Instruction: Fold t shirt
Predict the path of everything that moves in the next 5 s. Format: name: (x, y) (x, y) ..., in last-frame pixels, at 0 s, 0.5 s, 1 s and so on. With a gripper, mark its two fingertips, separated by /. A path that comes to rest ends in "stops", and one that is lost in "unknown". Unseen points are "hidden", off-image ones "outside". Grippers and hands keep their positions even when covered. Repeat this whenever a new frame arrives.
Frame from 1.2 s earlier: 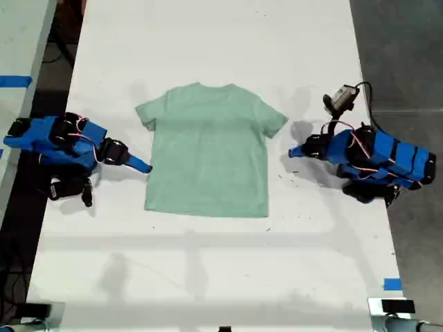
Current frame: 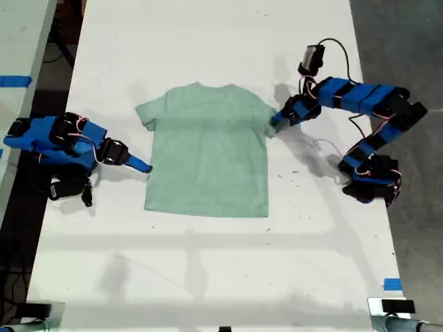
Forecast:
robot's right gripper: (291, 119)/(303, 121) (291, 110)/(292, 110) (239, 116)/(240, 116) (229, 126)/(240, 124) (287, 136)/(288, 136) (292, 159)/(293, 159) stops

